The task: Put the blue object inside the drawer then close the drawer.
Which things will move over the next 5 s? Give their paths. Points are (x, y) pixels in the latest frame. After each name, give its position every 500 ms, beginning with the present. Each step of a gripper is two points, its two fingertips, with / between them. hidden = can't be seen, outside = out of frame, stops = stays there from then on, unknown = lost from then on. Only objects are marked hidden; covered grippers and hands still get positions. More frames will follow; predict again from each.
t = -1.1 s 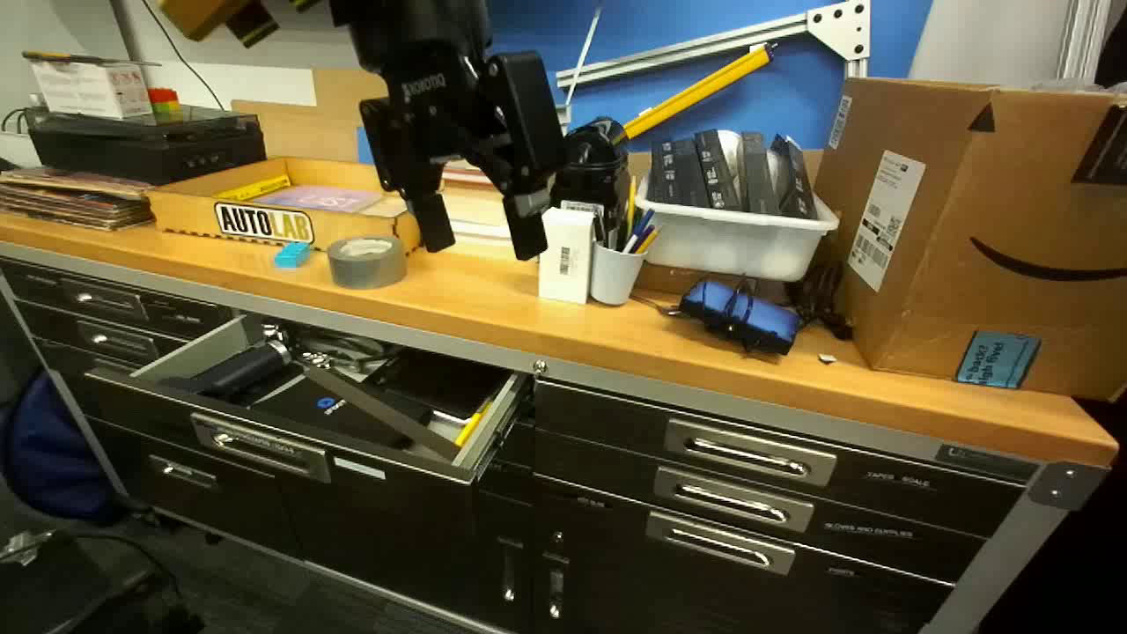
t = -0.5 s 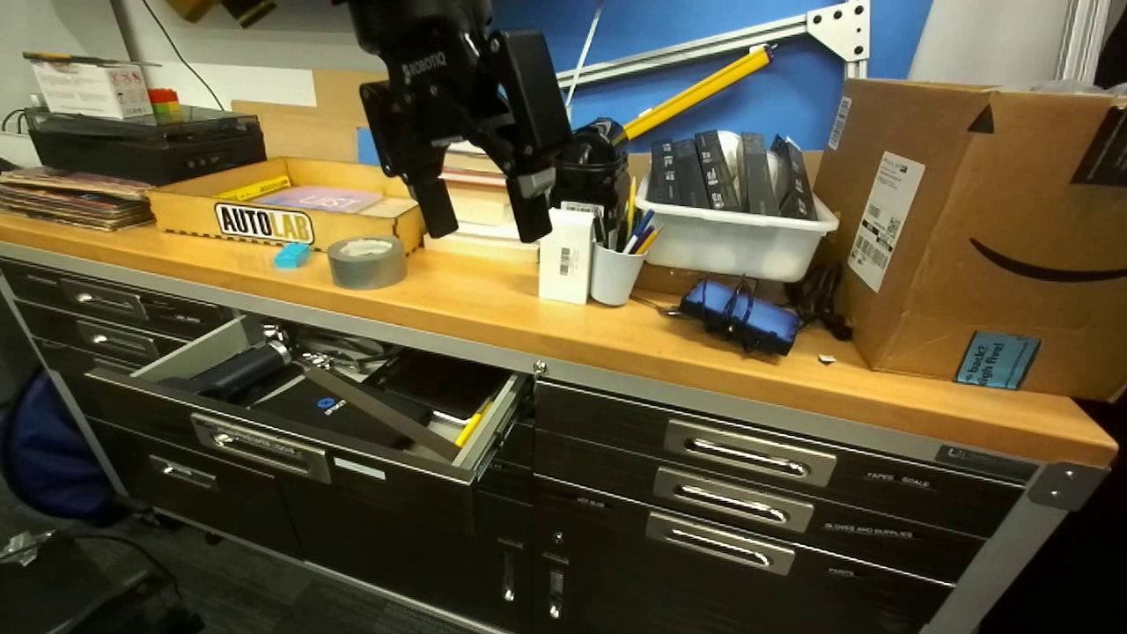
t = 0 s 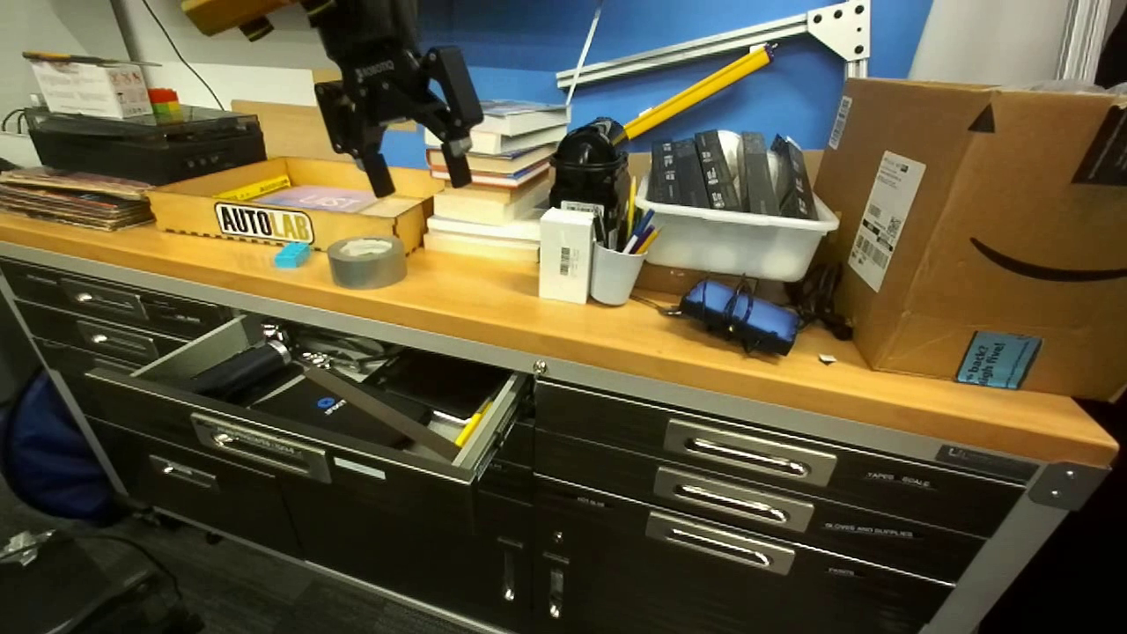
blue toy block: (292, 255) (292, 255) (292, 255) (296, 255) (302, 253) (308, 252) (302, 255) (289, 259) (331, 302) (382, 366) (393, 400)
gripper: (464, 186)/(392, 197) (356, 225)/(292, 230) (309, 243)/(252, 244) (293, 246)/(238, 241) (300, 254)/(256, 249) (314, 249)/(296, 247) (342, 252)/(325, 250) (314, 254)/(294, 251) (349, 284)/(329, 284) (398, 376)/(377, 373) (413, 392)/(384, 382)

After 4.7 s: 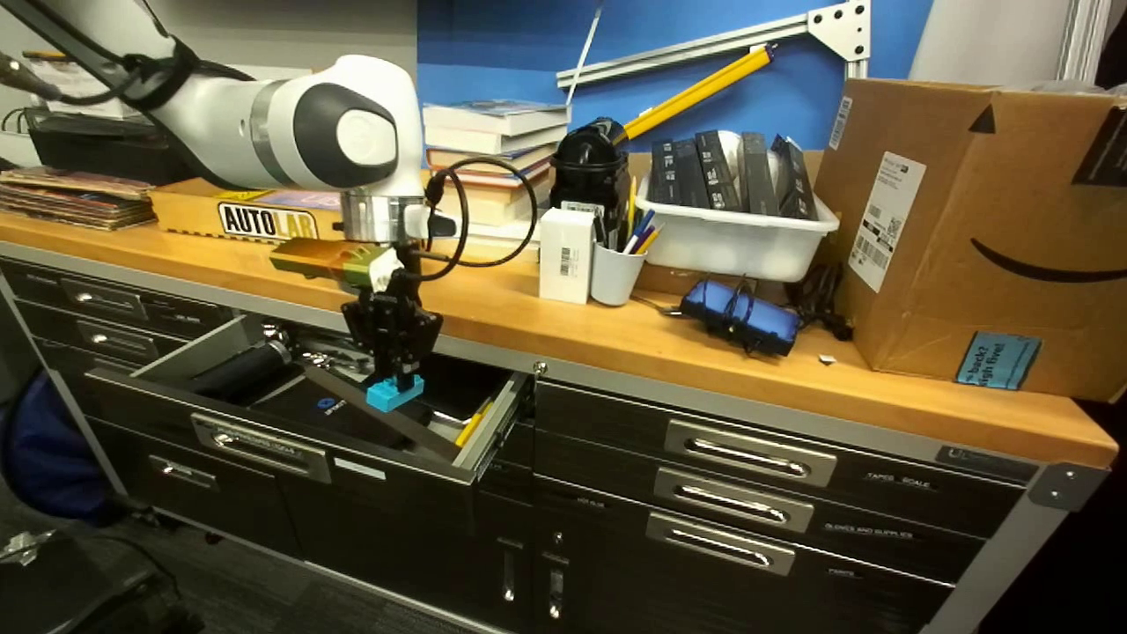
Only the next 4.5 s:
blue toy block: (394, 391) (392, 407) (391, 417) hidden hidden (410, 393) (423, 376) hidden hidden hidden
black drawer with metal handle: (321, 403) (321, 403) (321, 403) (321, 403) (328, 398) (347, 382) (366, 368) (379, 359) (389, 352) (389, 352)
gripper: (406, 390)/(386, 385) (425, 393)/(381, 378) (410, 462)/(346, 435) (398, 501)/(335, 469) (402, 492)/(339, 464) (416, 451)/(352, 437) (430, 421)/(370, 413) (444, 393)/(391, 391) (456, 370)/(412, 374) (455, 339)/(406, 339)

